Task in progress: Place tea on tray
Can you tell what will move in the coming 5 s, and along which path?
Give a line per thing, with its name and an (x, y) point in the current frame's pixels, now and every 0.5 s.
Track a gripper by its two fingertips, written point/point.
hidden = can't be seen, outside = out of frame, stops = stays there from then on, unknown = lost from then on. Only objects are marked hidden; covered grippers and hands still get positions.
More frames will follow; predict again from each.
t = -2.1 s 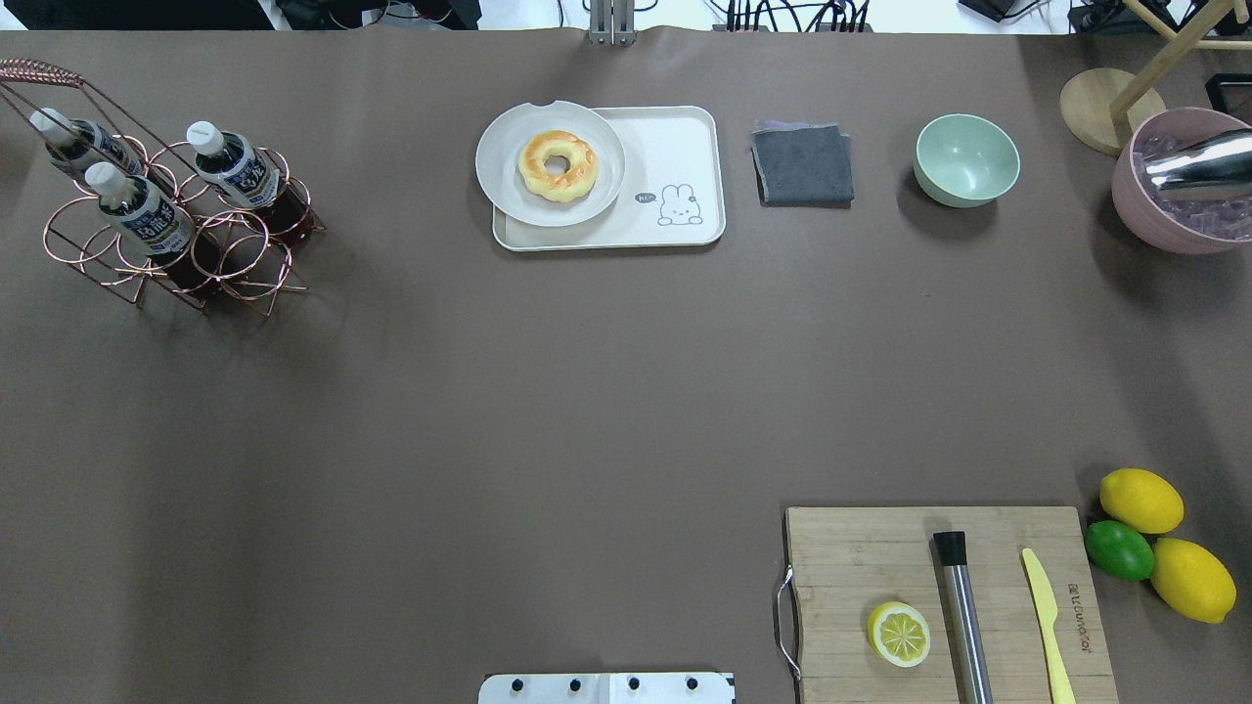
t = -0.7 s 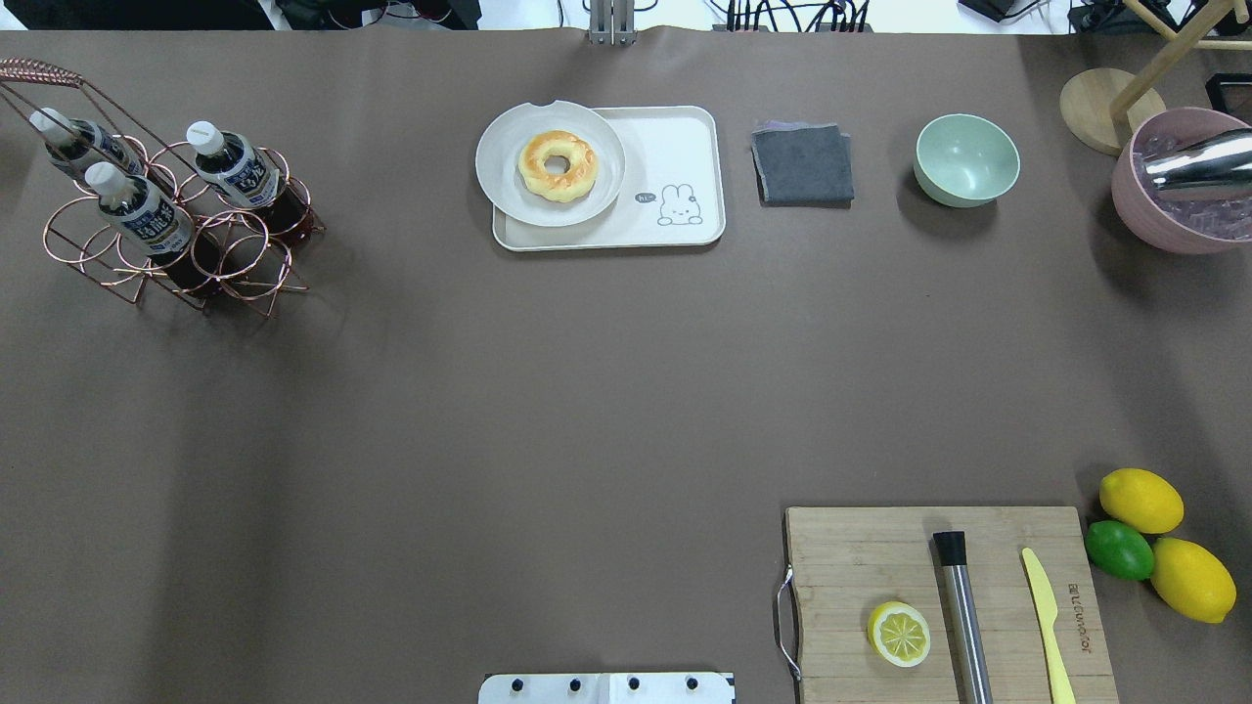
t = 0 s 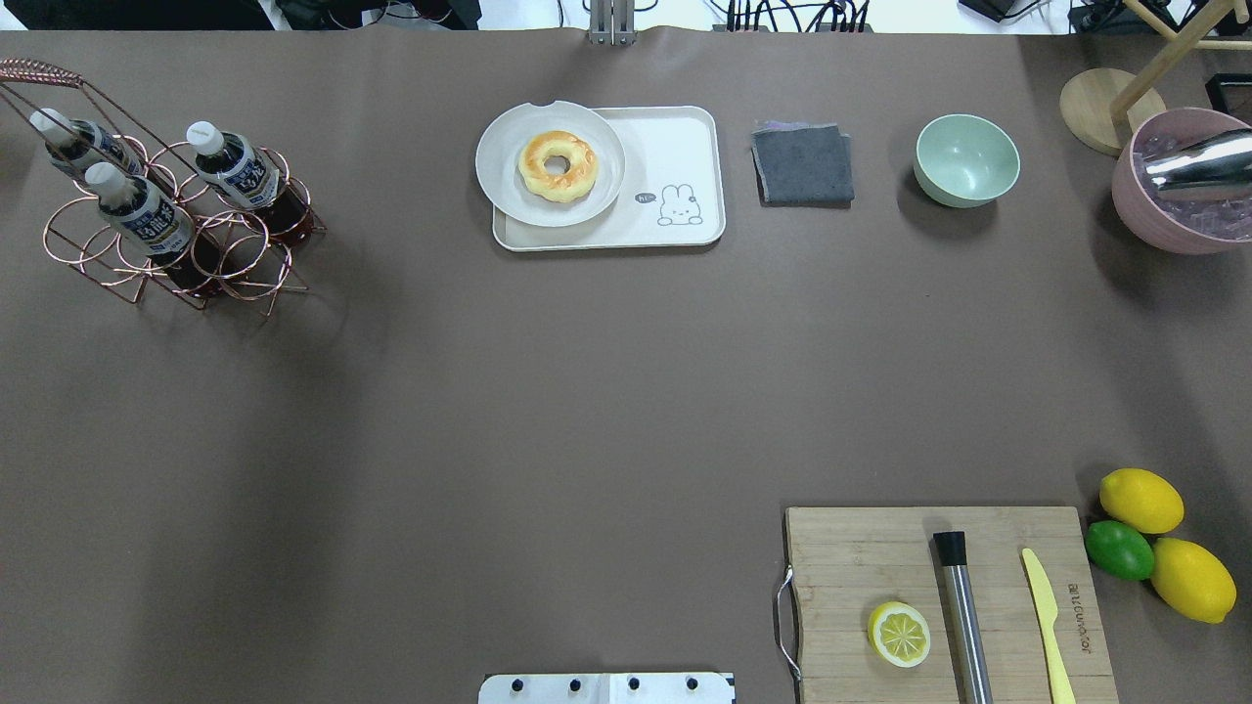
dark tea bottle with white cap: (160, 233) (160, 233) (160, 233) (160, 233) (160, 233) (160, 233) (152, 227) (119, 209) (125, 215) (286, 282) (522, 367)
robot's left gripper: outside outside outside/(47, 213) (57, 169)/(124, 189) (95, 173)/(139, 187) (105, 180)/(144, 192) (109, 180)/(135, 189) (43, 140)/(71, 147) outside/(20, 127) (222, 214)/(257, 216) (496, 313)/(532, 311)

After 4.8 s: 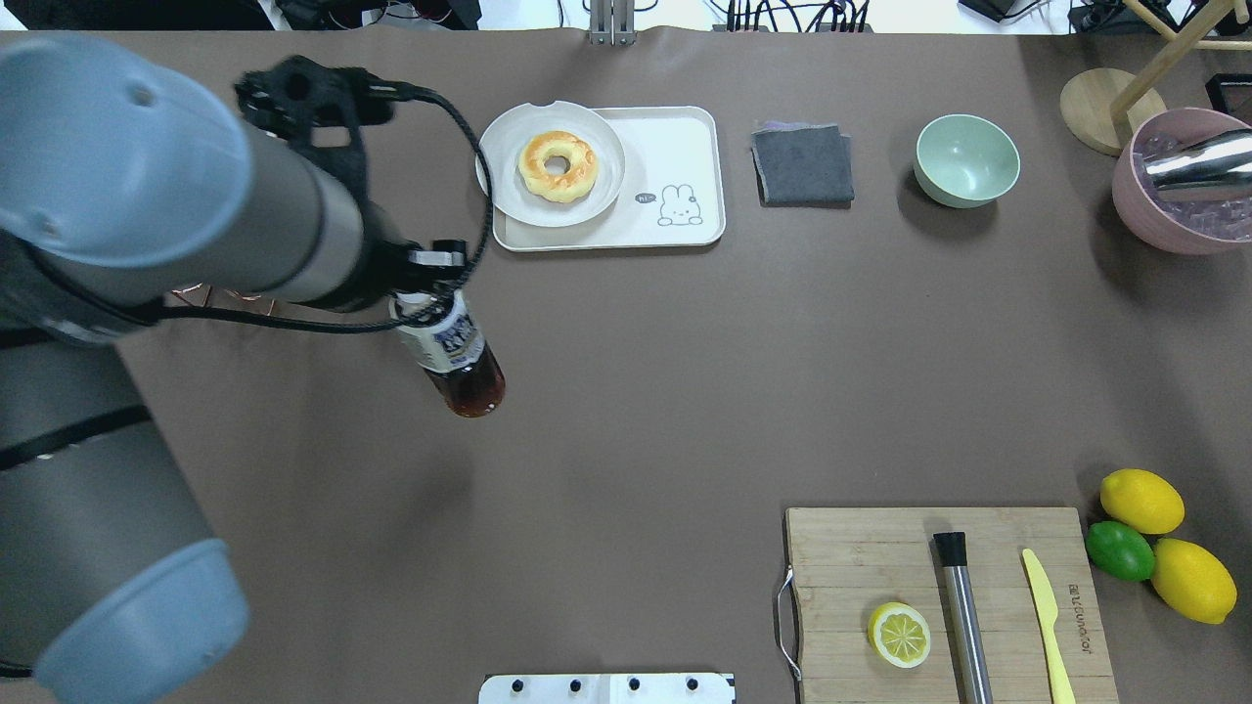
dark tea bottle with white cap: (448, 346) (603, 392) (628, 415) (613, 421) (595, 424) stops
robot's left gripper: (403, 285)/(440, 284) (587, 349)/(622, 346) (610, 369)/(643, 367) (593, 372)/(626, 370) (576, 374)/(612, 373) (527, 348)/(617, 348) (370, 262)/(467, 272) (161, 216)/(253, 233) (13, 243)/(95, 266) outside/(59, 268) outside/(52, 263)
robot's right gripper: outside outside outside outside outside (1242, 282)/outside (1043, 282)/(1117, 275) (796, 356)/(882, 360) (634, 432)/(731, 431) (555, 434)/(651, 433) (551, 414)/(633, 413)

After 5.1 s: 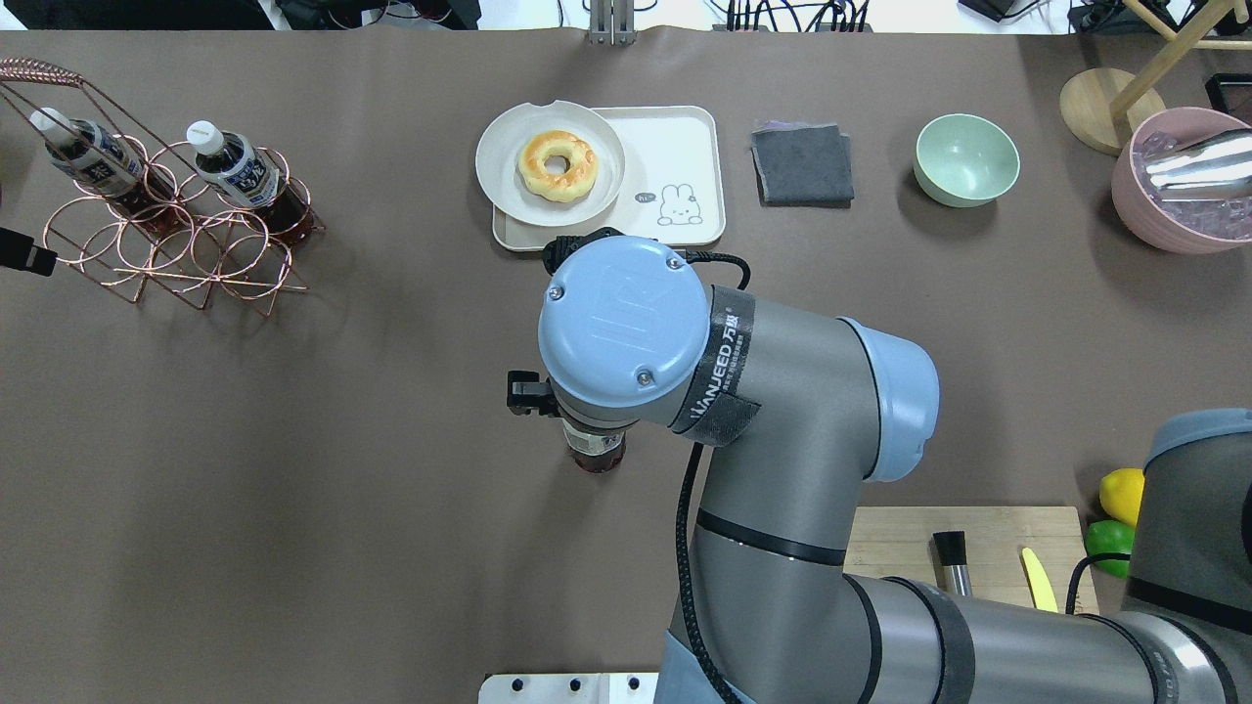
dark tea bottle with white cap: (595, 424) (595, 424) (610, 349) (637, 270) (666, 192) (688, 129) stops
robot's left gripper: outside/(52, 263) outside/(52, 263) outside/(57, 260) outside/(57, 260) outside/(56, 259) outside/(57, 258) outside/(57, 258) outside/(59, 258) outside/(54, 254) outside outside
robot's right gripper: (549, 413)/(632, 412) (568, 408)/(609, 408) (580, 343)/(613, 343) (643, 184)/(673, 184) (670, 103)/(698, 102) (670, 71)/(698, 69) (664, 67)/(691, 66) (655, 62)/(702, 61) (714, 50)/(796, 51) (906, 89)/(993, 82) (1155, 201)/(1238, 180)

